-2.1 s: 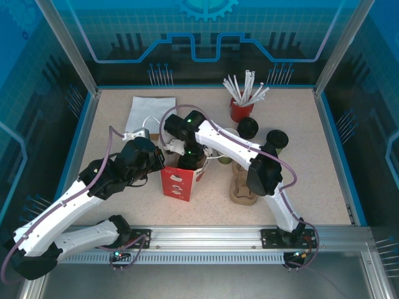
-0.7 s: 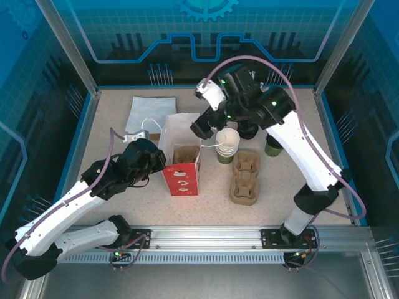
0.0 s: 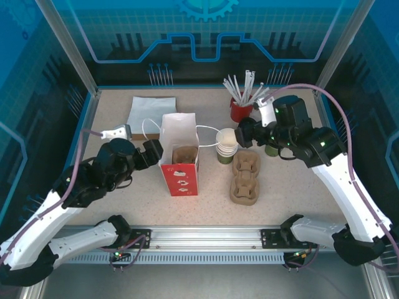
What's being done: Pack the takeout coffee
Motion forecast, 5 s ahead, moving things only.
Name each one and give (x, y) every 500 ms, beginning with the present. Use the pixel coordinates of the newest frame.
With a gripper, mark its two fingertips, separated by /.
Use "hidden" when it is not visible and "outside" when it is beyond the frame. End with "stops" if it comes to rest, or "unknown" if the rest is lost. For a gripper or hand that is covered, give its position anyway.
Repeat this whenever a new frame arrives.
red and white paper bag: (180, 156) (180, 156) (180, 156) (180, 156) (180, 156) (187, 142) (184, 147) (185, 153) (184, 156) (181, 158) (181, 158)
brown pulp cup carrier: (185, 167) (185, 167) (185, 167) (185, 167) (185, 167) (184, 149) (180, 155) (183, 162) (185, 167) (185, 171) (185, 171)
robot's left gripper: (134, 152)/(157, 144) (116, 136)/(142, 129) (130, 115)/(157, 115) (158, 109)/(177, 121) (174, 114)/(181, 121) (169, 113)/(169, 113) (169, 122)/(169, 122) (171, 123)/(171, 123) (166, 123)/(175, 127) (149, 111)/(170, 120) (133, 118)/(158, 121)
robot's right gripper: (239, 131)/(263, 121) (243, 139)/(267, 131) (243, 145)/(267, 137) (243, 146)/(267, 138) (246, 146)/(270, 138) (260, 144)/(285, 139) (276, 141)/(301, 142) (270, 145)/(293, 146) (267, 143)/(289, 144) (266, 140)/(287, 141) (265, 140)/(286, 141)

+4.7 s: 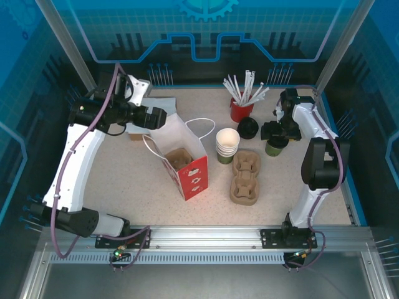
green coffee cup with black lid: (276, 143) (276, 143) (276, 145) (263, 143) (250, 142) (232, 143) (207, 150) (186, 155) (188, 158) (189, 161) (190, 163)
robot's left gripper: (140, 110)/(163, 117) (130, 119)/(155, 121) (127, 122)/(152, 123) (130, 114)/(154, 114) (150, 118)/(167, 122) (162, 126)/(169, 128) (166, 127)/(171, 129) (167, 127)/(172, 129) (166, 128)/(172, 130) stops
robot's right gripper: (265, 140)/(287, 140) (265, 140)/(286, 141) (266, 142)/(285, 142) (266, 139)/(286, 138) (250, 144)/(272, 139) (216, 139)/(237, 131) (182, 146)/(201, 135) (173, 156)/(192, 145) (176, 157)/(195, 145) (178, 162)/(196, 150) (178, 167)/(196, 155)

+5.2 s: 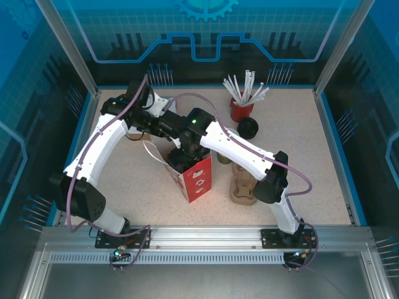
robot's right gripper: (179, 169)/(197, 157) (181, 172)/(198, 160) (183, 176)/(200, 164) (184, 178)/(201, 166) (186, 181)/(203, 169) (187, 183)/(203, 172) (188, 184)/(204, 173) (187, 184)/(203, 173) (187, 184)/(204, 172) (185, 184)/(204, 172) (182, 177)/(202, 165)

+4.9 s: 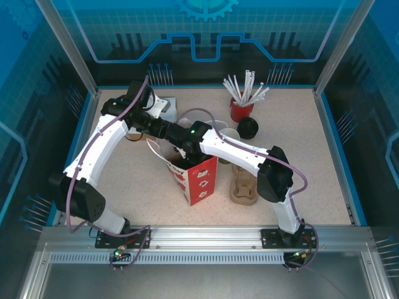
robot's left gripper: (160, 129)/(171, 133) (161, 129)/(172, 133) (160, 129)/(173, 133) (160, 128)/(174, 133) (158, 124)/(176, 129) (139, 114)/(162, 116) (119, 130)/(144, 129) (103, 139)/(130, 137) (99, 143)/(127, 141) stops
robot's right gripper: (183, 179)/(203, 167) (181, 173)/(201, 161) (177, 161)/(199, 149) (181, 151)/(204, 139) (202, 133)/(225, 125) (242, 125)/(263, 124) (239, 120)/(259, 117) (232, 115)/(248, 110) (231, 105)/(244, 100) (233, 100)/(239, 98) (238, 98)/(238, 98)

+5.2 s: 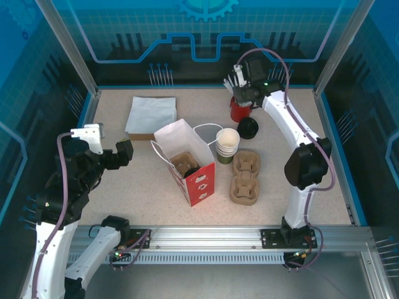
white wrapped straw: (250, 103) (249, 106) (249, 108) (229, 127) (204, 138) (188, 146) (187, 159) (189, 166) stops
robot's left gripper: (98, 142)/(126, 140) (98, 142)/(126, 140) (100, 142)/(128, 141) (102, 141)/(129, 139) (102, 141)/(129, 139) (102, 142)/(129, 140) (102, 142)/(129, 140) (103, 142)/(130, 140) (108, 139)/(134, 133) (102, 132)/(123, 120) (101, 127)/(115, 111)
robot's right gripper: (241, 93)/(242, 93) (251, 94)/(252, 94) (259, 101)/(259, 100) (248, 120)/(248, 119) (211, 130)/(211, 130) (189, 135)/(189, 135) (175, 142)/(179, 140) (174, 139)/(181, 134) (195, 128)/(205, 121) (221, 129)/(236, 122) (236, 137)/(256, 128)

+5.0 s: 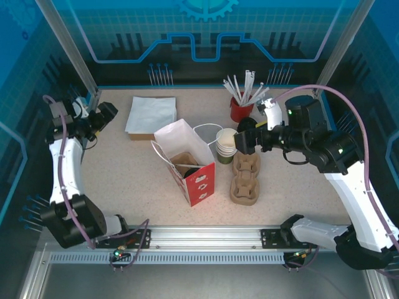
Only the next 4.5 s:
white paper napkin: (152, 115) (152, 115) (152, 115) (152, 115) (151, 115) (139, 108) (142, 91) (157, 94) (169, 106) (176, 111)
robot's left gripper: (101, 126)/(114, 111) (115, 134)/(124, 120) (123, 134)/(128, 124) (127, 131)/(129, 127) (127, 126)/(127, 126) (123, 102)/(123, 102) (128, 67)/(128, 67) (147, 66)/(147, 66) (169, 89)/(169, 89) (173, 95)/(173, 95)
robot's right gripper: (235, 137)/(256, 128) (235, 139)/(255, 129) (232, 138)/(253, 128) (230, 137)/(250, 128) (230, 138)/(250, 129) (232, 136)/(252, 127) (227, 127)/(245, 115) (208, 120)/(222, 97) (188, 113)/(199, 89) (175, 115)/(180, 107)

